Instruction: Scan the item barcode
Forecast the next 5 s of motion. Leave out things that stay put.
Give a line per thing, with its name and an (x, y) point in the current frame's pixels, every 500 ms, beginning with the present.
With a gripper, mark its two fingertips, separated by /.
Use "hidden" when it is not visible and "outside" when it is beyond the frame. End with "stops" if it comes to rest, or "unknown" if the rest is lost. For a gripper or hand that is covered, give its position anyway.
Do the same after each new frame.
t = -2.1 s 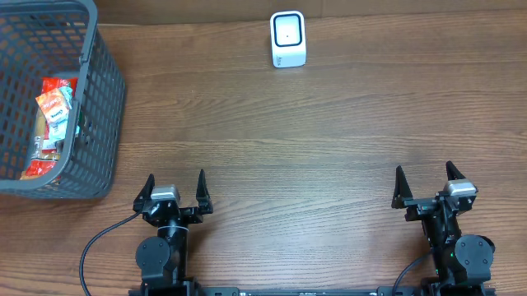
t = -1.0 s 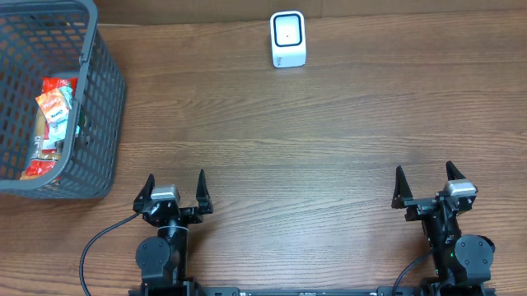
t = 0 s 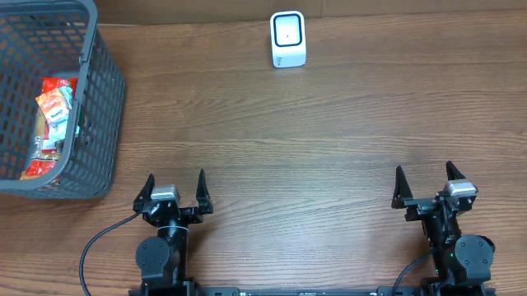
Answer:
robot's left gripper: (155, 176)/(197, 173) (155, 176)/(197, 173) (155, 176)/(197, 173) (155, 176)/(197, 173) (155, 176)/(197, 173) (155, 176)/(197, 173) (155, 176)/(197, 173) (155, 176)/(197, 173) (162, 182)/(203, 179) (155, 187)/(200, 181) (130, 130)/(181, 118)

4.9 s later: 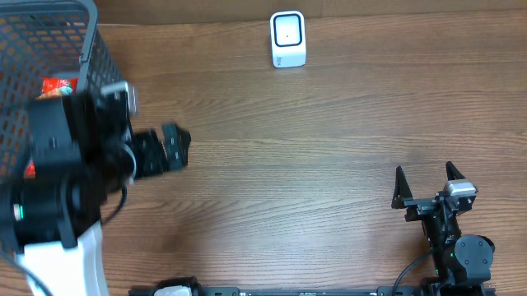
robot's left gripper: (133, 145)/(184, 133) (62, 78)/(112, 53) outside/(8, 80) (15, 132)/(48, 104) (47, 139)/(76, 115) (55, 131)/(85, 108) (55, 132)/(86, 110) (65, 137)/(89, 120) (66, 135)/(84, 123) (55, 135)/(87, 115) (55, 128)/(82, 111)

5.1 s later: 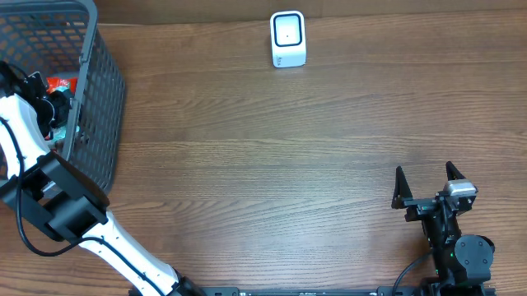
small orange tissue pack: (54, 102) (54, 102) (32, 74) (91, 55) hidden hidden hidden hidden hidden hidden hidden
teal wipes packet: (61, 113) (61, 113) (46, 83) (103, 64) (181, 82) (265, 110) (301, 122) (326, 130) (350, 138) (350, 144) (348, 146)
jar with green lid: (72, 123) (72, 123) hidden hidden hidden (280, 137) (299, 143) (322, 151) (346, 158) stops
robot's left gripper: (56, 126)/(80, 111) (60, 124)/(77, 114) (7, 86)/(28, 72) (64, 60)/(92, 49) (196, 84)/(222, 82) (262, 122)/(284, 121) (289, 128)/(309, 128) (330, 141)/(351, 144) (336, 149)/(357, 150) (331, 150)/(365, 153) (330, 147)/(369, 156)

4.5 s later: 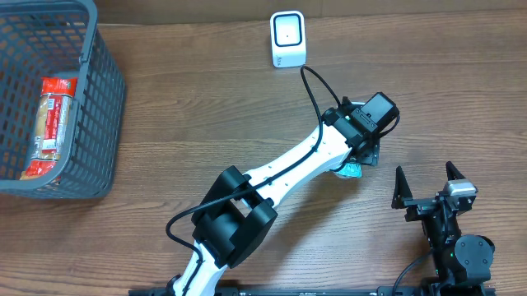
small orange tissue pack: hidden hidden (351, 141) (338, 142) (318, 142) (274, 148) (258, 170) stops
robot's left gripper: (331, 150)/(365, 153) (330, 147)/(369, 156) (331, 137)/(364, 144) (329, 134)/(346, 137) (305, 130)/(317, 132) (264, 145)/(274, 146) (246, 168)/(264, 171) (243, 141)/(271, 141) (246, 149)/(246, 149) (287, 140)/(305, 139) (305, 136)/(341, 137)

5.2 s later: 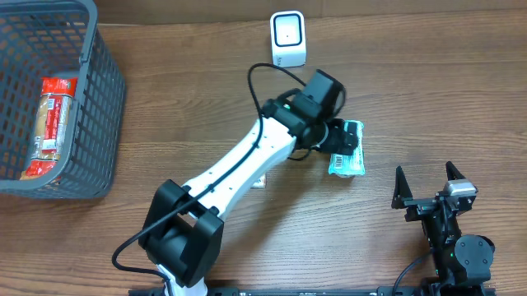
teal wipes packet: (347, 147) (347, 147) (347, 147) (344, 148) (334, 148) (320, 148) (308, 148) stops
robot's left gripper: (317, 140)/(354, 143) (323, 136)/(363, 143) (321, 143)/(361, 149) (330, 145)/(352, 147) (334, 140)/(345, 142) (297, 128)/(310, 129) (271, 122)/(289, 122) (283, 136)/(298, 136) (290, 146)/(304, 147) (297, 177)/(307, 177) (286, 171)/(300, 171)

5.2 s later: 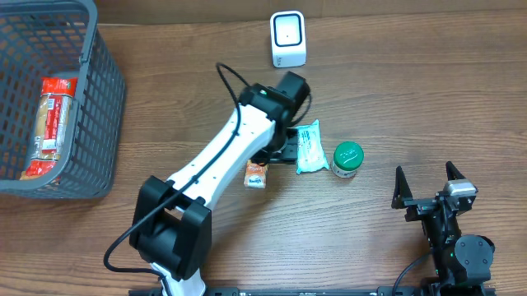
small orange tissue pack: (256, 172) (256, 172) (263, 168) (275, 162) (279, 160) stops
robot's left gripper: (266, 160)/(285, 160) (235, 171)/(247, 170) (245, 178)/(252, 177) (256, 169)/(265, 168) (252, 128)/(265, 126) (85, 47)/(133, 30) outside/(33, 67) (2, 121)/(42, 98) (27, 128)/(64, 113) (44, 135)/(74, 124) (56, 135)/(74, 128)

